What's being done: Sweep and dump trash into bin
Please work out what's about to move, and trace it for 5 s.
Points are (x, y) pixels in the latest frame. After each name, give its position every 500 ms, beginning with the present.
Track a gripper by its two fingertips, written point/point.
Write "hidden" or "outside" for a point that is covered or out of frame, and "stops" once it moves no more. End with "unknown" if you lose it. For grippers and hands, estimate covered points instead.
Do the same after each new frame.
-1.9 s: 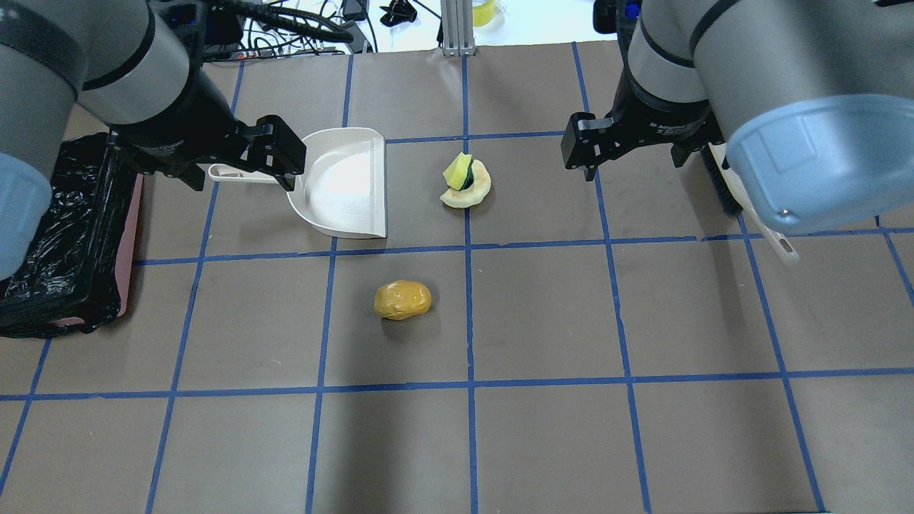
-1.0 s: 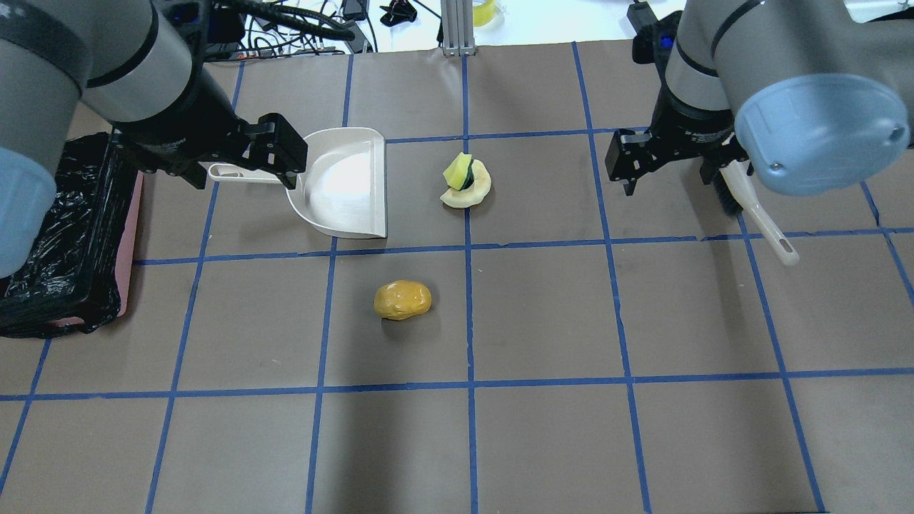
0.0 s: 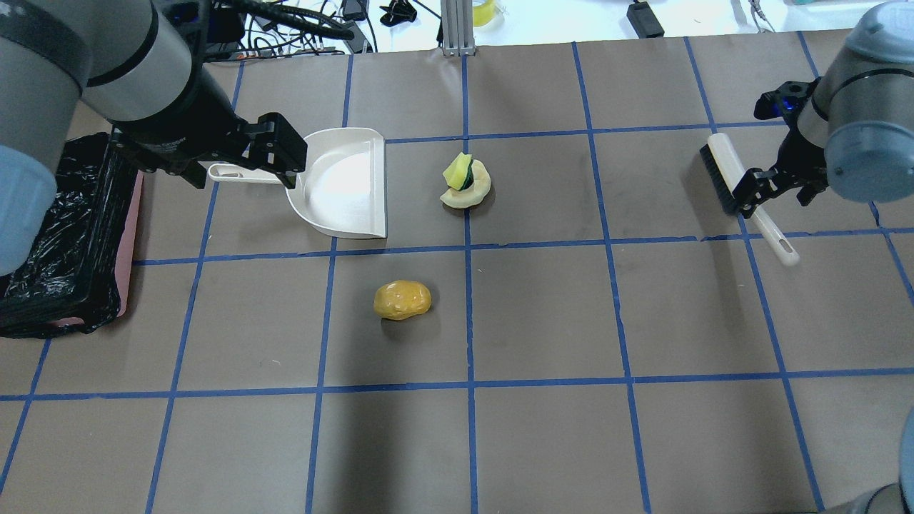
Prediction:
white dustpan: (323, 181) (323, 181) (323, 181) (323, 181) (323, 181) (323, 181) (323, 181) (323, 181) (321, 182) (314, 183) (300, 186)
white hand brush with black bristles: (744, 193) (744, 193) (744, 192) (748, 185) (745, 175) (688, 170) (591, 171) (515, 172) (464, 195) (395, 196) (360, 190)
yellow-green sponge: (458, 171) (458, 171) (458, 171) (458, 171) (458, 171) (458, 171) (458, 171) (458, 172) (430, 182) (372, 201) (330, 225)
pale curved food piece: (470, 187) (470, 187) (470, 187) (470, 187) (470, 187) (470, 187) (470, 187) (469, 188) (438, 202) (380, 212) (348, 224)
robot's left gripper: (209, 182)/(291, 181) (209, 182)/(290, 181) (208, 182)/(290, 181) (209, 182)/(290, 181) (209, 183)/(291, 183) (209, 183)/(288, 182) (204, 179)/(276, 179) (179, 138)/(234, 154) (204, 125)/(238, 155) (211, 119)/(229, 156) (217, 118)/(232, 155)
robot's right gripper: (745, 215)/(799, 204) (754, 245)/(801, 237) (761, 252)/(786, 247) (770, 246)/(785, 243) (775, 234)/(790, 231) (711, 231)/(727, 228) (590, 225)/(605, 223) (513, 225)/(528, 224) (461, 250)/(475, 250) (390, 250)/(405, 251) (345, 244)/(360, 246)

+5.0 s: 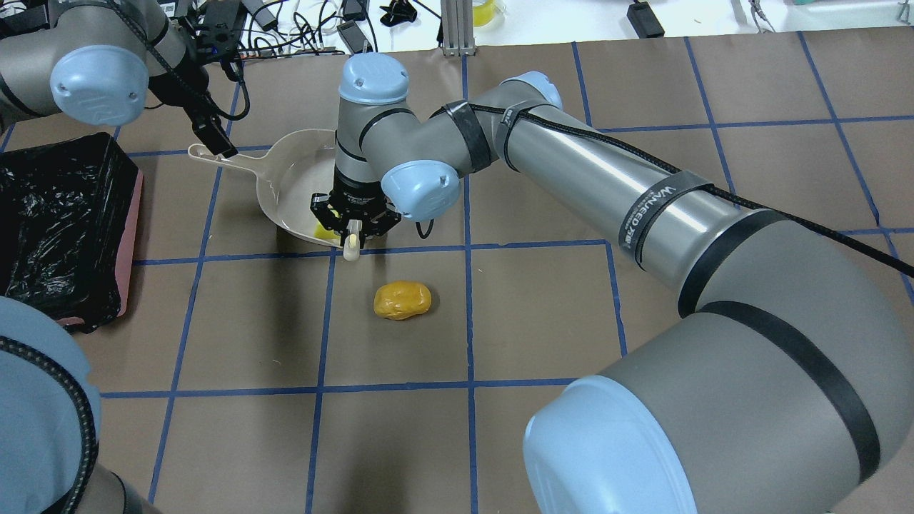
white hand brush with black bristles: (358, 190) (365, 184) (431, 173) (506, 161) (481, 192) (415, 237) (394, 236) (383, 217) (403, 172) (398, 168) (379, 185)
yellow-green sponge: (328, 226) (328, 224) (328, 224) (328, 224) (328, 224) (332, 220) (354, 173) hidden (363, 153) (362, 156) (349, 156)
robot's left gripper: (217, 118)/(232, 155) (218, 118)/(234, 154) (219, 119)/(229, 155) (233, 128)/(232, 166) (230, 144)/(224, 181) (233, 154)/(228, 185) (235, 166)/(232, 180) stops
robot's right gripper: (344, 244)/(360, 246) (355, 241)/(370, 242) (429, 217)/(445, 217) (511, 214)/(527, 215) (475, 243)/(491, 246) (416, 292)/(431, 296) (372, 306)/(387, 311) (383, 276)/(398, 279) (415, 227)/(429, 227) (412, 223)/(426, 223) (392, 238)/(406, 237)

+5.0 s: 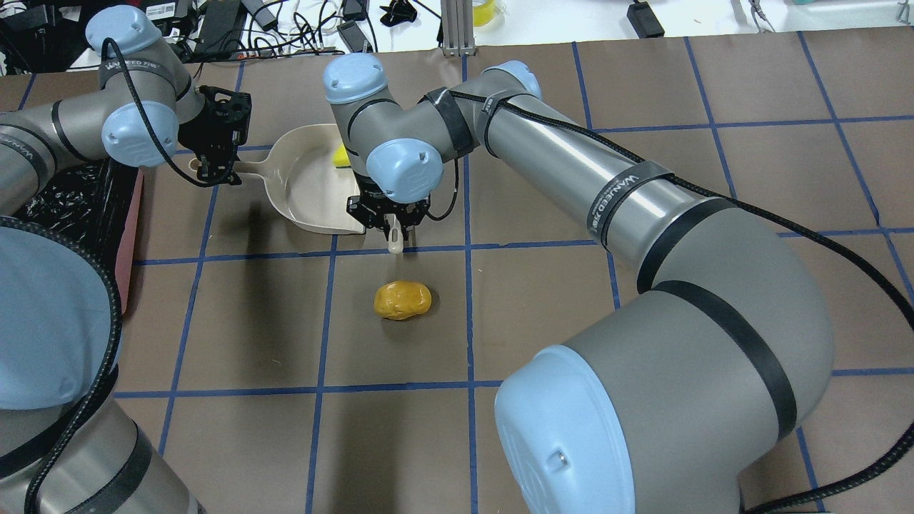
white dustpan: (301, 177) (301, 177) (298, 188) (290, 220) (286, 263) (286, 291) (288, 293) (293, 294) (293, 294) (293, 293) (297, 285)
white hand brush with black bristles: (378, 186) (332, 195) (345, 185) (406, 188) (463, 248) (484, 323) (446, 346) (383, 325) (339, 290) (358, 278) (426, 226)
yellow-green sponge: (348, 156) (306, 170) (293, 182) (289, 209) (287, 252) (285, 278) (287, 280) (289, 281) (277, 282) stops
pale curved food piece: hidden hidden hidden (313, 212) (313, 253) (314, 279) (316, 282) (317, 282) (303, 282) stops
robot's left gripper: (239, 170)/(237, 184) (239, 171)/(237, 185) (237, 171)/(235, 186) (223, 208)/(220, 223) (223, 256)/(219, 272) (217, 281)/(214, 298) (218, 281)/(215, 299) (224, 283)/(221, 301) stops
robot's right gripper: (391, 238)/(405, 238) (338, 253)/(353, 253) (343, 245)/(359, 244) (415, 247)/(432, 245) (470, 311)/(487, 311) (490, 375)/(507, 377) (444, 408)/(461, 412) (381, 371)/(397, 374) (324, 338)/(340, 341) (353, 329)/(369, 330) (392, 313)/(408, 314)

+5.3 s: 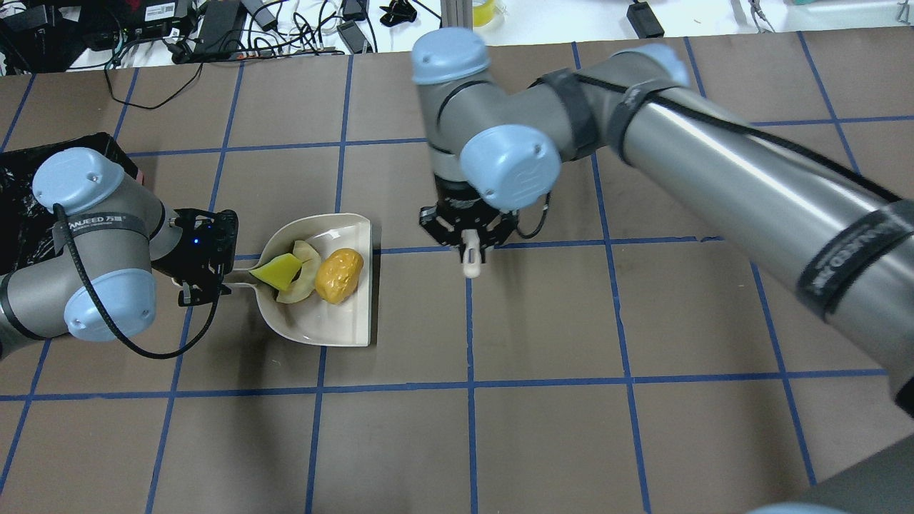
white dustpan: (300, 280) (256, 247) (126, 213) (35, 208) (6, 231) (3, 258) (2, 254) (2, 237) (3, 220) (5, 192) (8, 158)
white hand brush with black bristles: (466, 196) (628, 148) (720, 146) (739, 153) (739, 157) stops
yellow-green sponge: (276, 271) (226, 247) (92, 224) hidden hidden hidden hidden hidden (30, 237) (31, 240) (33, 245)
pale curved food piece: (300, 273) (251, 248) (124, 226) hidden hidden hidden hidden hidden (80, 231) stops
orange-yellow potato: (338, 276) (283, 241) (153, 202) (41, 196) hidden hidden hidden hidden (91, 186) stops
robot's left gripper: (230, 275)/(228, 293) (187, 262)/(187, 280) (49, 249)/(50, 266) outside outside outside outside outside outside outside outside
robot's right gripper: (465, 261)/(482, 261) (630, 204)/(647, 204) (735, 205)/(751, 205) (755, 213)/(770, 212) (753, 216)/(768, 215) (750, 218)/(765, 218) (747, 219)/(764, 218) (736, 212)/(783, 208) (736, 205)/(789, 201) stops

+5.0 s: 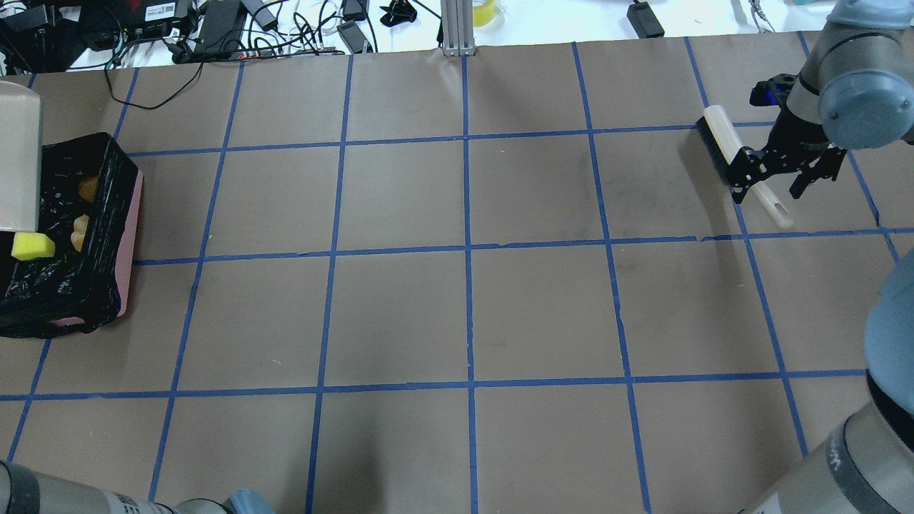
white dustpan: (9, 157) (96, 137) (184, 117) (271, 97) (303, 137) (322, 174) (318, 188) (315, 194) stops
robot's left gripper: outside outside (73, 90)/(75, 111) (195, 115)/(198, 132) (248, 152)/(249, 167) (258, 170)/(255, 185) (254, 174)/(251, 189) (253, 177)/(249, 195) (250, 159)/(241, 201) (268, 130)/(273, 176) (257, 107)/(278, 155)

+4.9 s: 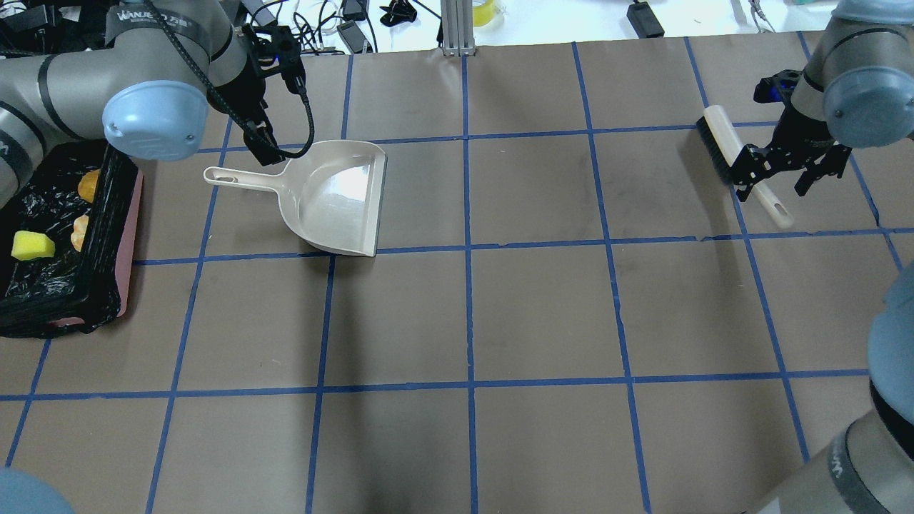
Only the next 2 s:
robot's left gripper: (262, 112)/(279, 160) (241, 99)/(280, 140) (218, 107)/(274, 134) (190, 134)/(258, 150) (175, 157)/(252, 157)
robot's right gripper: (742, 199)/(796, 194) (742, 198)/(797, 193) (741, 196)/(796, 191) (731, 176)/(789, 168) (698, 145)/(768, 139)

